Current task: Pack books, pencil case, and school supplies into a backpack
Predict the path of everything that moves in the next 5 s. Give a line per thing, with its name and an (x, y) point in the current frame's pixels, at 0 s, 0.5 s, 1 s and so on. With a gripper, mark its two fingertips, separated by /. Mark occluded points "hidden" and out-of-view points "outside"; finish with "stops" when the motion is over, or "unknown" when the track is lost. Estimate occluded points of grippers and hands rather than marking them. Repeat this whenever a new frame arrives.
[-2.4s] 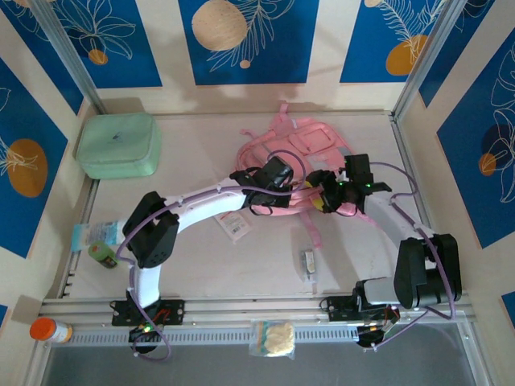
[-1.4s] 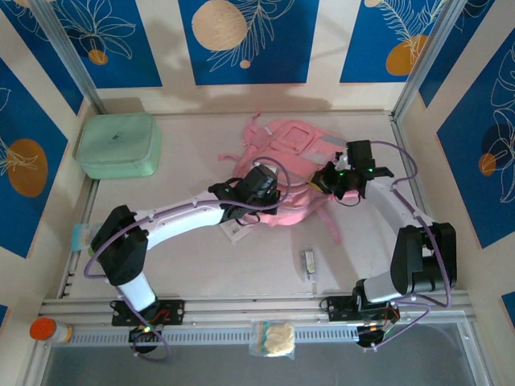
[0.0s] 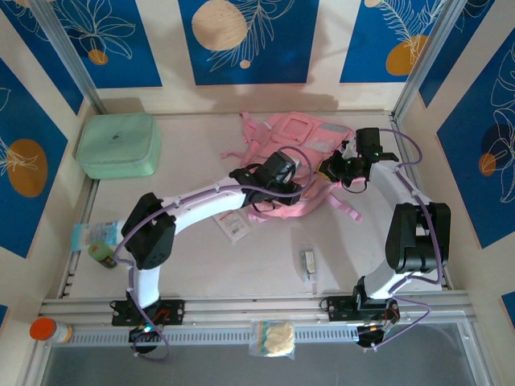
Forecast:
pink backpack: (295, 165) (297, 165) (298, 165) (297, 165) (288, 166) (279, 166) (276, 166) (275, 165) stops
long white stationery packet: (223, 213) (223, 213) (223, 213) (223, 214) (222, 217) (221, 220) (221, 221) (221, 221) (222, 223) (222, 227) (223, 229)
left gripper: (300, 189)/(300, 192) (298, 190)/(298, 193) (297, 190)/(297, 193) (293, 191)/(293, 194) (282, 191)/(282, 195) (271, 192)/(271, 195) (269, 192)/(269, 195) (269, 191)/(269, 194) (262, 188)/(262, 191) (251, 184)/(251, 187) (240, 184)/(240, 188)
right gripper: (316, 170)/(317, 173) (309, 175)/(312, 183) (302, 179)/(308, 192) (297, 181)/(304, 198) (301, 175)/(306, 186) (305, 170)/(307, 174) (291, 176)/(300, 191) (280, 181)/(286, 190) (281, 178)/(282, 181) (286, 172)/(287, 175) (288, 173)/(289, 176)

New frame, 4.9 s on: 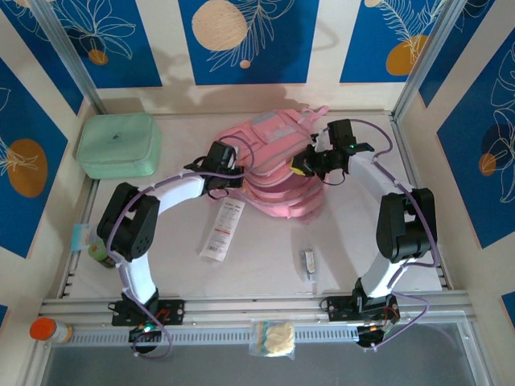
long white stationery packet: (223, 229) (223, 229) (223, 229) (226, 231) (228, 231) (228, 232) (227, 230) (226, 229) (229, 224) (244, 207) (309, 181)
left gripper: (243, 180)/(243, 183) (229, 200)/(229, 208) (216, 220)/(214, 232) (222, 242)/(220, 255) (223, 244)/(221, 257) (222, 244)/(220, 258) (221, 245)/(219, 259) (220, 246)/(218, 259) (219, 239)/(216, 252) (218, 218)/(216, 231) (261, 195)/(255, 209)
right gripper: (291, 167)/(291, 170) (278, 194)/(281, 201) (266, 221)/(270, 233) (256, 227)/(260, 238) (241, 232)/(247, 245) (229, 236)/(238, 249) (227, 239)/(232, 248) (228, 242)/(229, 245) (233, 238)/(234, 241) (246, 220)/(247, 223) (305, 190)/(306, 193)

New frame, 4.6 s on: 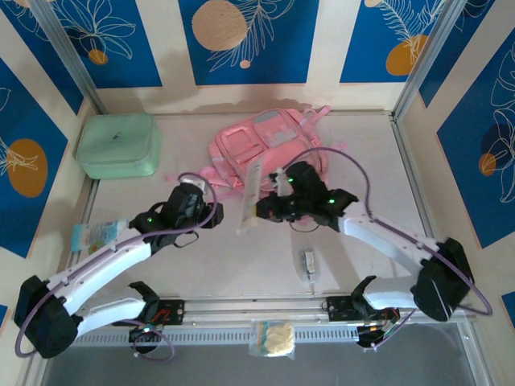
pink backpack: (270, 161) (270, 161) (270, 161) (270, 161) (270, 164) (267, 174) (266, 180) stops
long white stationery packet: (251, 195) (323, 178) (337, 182) (339, 182) (339, 182) (304, 183) (283, 183) hidden hidden hidden hidden
left gripper: (220, 209)/(218, 223) (271, 191)/(264, 205) (289, 187)/(282, 200) (285, 188)/(283, 191) (278, 170)/(277, 173) (273, 166)/(272, 169) (270, 163)/(269, 166) (270, 162)/(270, 165) (270, 163)/(270, 167) (270, 167)/(269, 170) (270, 170)/(269, 174)
right gripper: (253, 209)/(253, 212) (319, 185)/(319, 188) (332, 189)/(333, 192) (333, 189)/(334, 192) (333, 189)/(334, 192) (303, 194)/(304, 197) (279, 190)/(280, 194) (271, 179)/(276, 188) (271, 186)/(275, 193) (293, 187)/(295, 191) (313, 190)/(315, 194)

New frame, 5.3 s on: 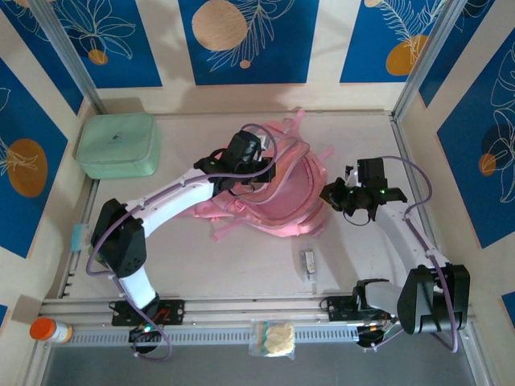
pink backpack: (266, 180) (266, 180) (266, 180) (270, 178) (277, 176) (283, 176) (285, 177) (285, 177) (283, 177) (281, 177) (277, 177)
left gripper: (270, 172)/(270, 175) (254, 186)/(252, 198) (237, 187)/(230, 198) (239, 193)/(234, 200) (247, 198)/(245, 200) (254, 199)/(252, 202) (254, 199)/(253, 201) (254, 198)/(253, 200) (253, 195)/(251, 198) (248, 193)/(246, 196) (241, 189)/(240, 191)
right gripper: (321, 195)/(323, 198) (306, 198)/(308, 202) (281, 209)/(283, 216) (281, 208)/(283, 215) (278, 208)/(280, 215) (264, 210)/(267, 217) (262, 207)/(263, 213) (264, 210)/(265, 213) (273, 214)/(273, 217) (284, 218)/(285, 220) (288, 218)/(289, 221)

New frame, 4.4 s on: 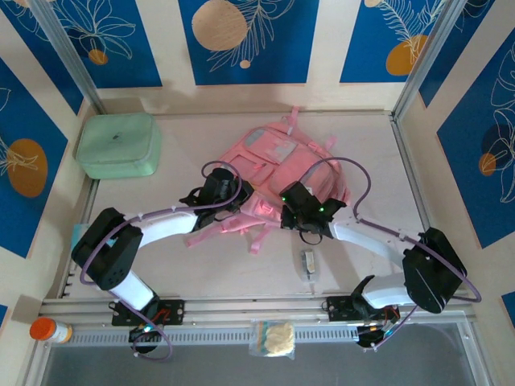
pink backpack: (282, 177) (278, 177) (274, 178) (278, 178) (279, 179) (272, 179) (265, 179) (262, 179) (262, 179) (258, 179) (250, 181)
left gripper: (249, 195)/(248, 197) (243, 190)/(241, 193) (237, 186)/(235, 188) (239, 182)/(234, 190) (253, 197)/(248, 205) (238, 194)/(236, 196) (234, 192)/(230, 197) (246, 195)/(239, 206) (251, 203)/(245, 212) (241, 208)/(240, 211) (222, 204)/(220, 206)
right gripper: (283, 218)/(284, 220) (287, 218)/(288, 221) (291, 219)/(292, 221) (270, 213)/(271, 215) (262, 211)/(262, 214) (269, 212)/(270, 214) (270, 213)/(271, 215) (263, 213)/(264, 215) (260, 213)/(261, 216) (260, 214)/(261, 217) (267, 212)/(267, 215)

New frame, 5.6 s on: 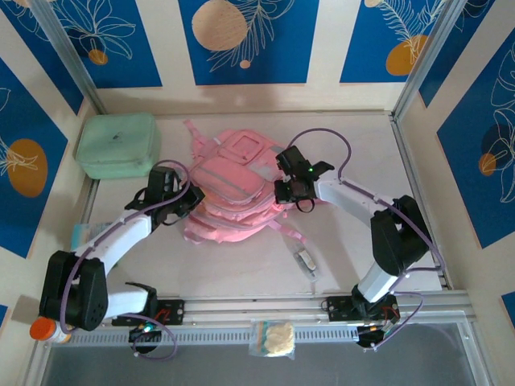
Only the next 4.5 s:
left gripper: (204, 197)/(202, 199) (200, 188)/(192, 199) (220, 200)/(213, 210) (229, 202)/(225, 208) (227, 191)/(223, 197) (228, 183)/(223, 195) (249, 202)/(251, 215) (256, 197)/(260, 206) (245, 204)/(249, 212) (263, 195)/(268, 203)
right gripper: (277, 200)/(278, 203) (277, 197)/(280, 207) (263, 184)/(269, 195) (257, 184)/(261, 190) (256, 188)/(258, 190) stops

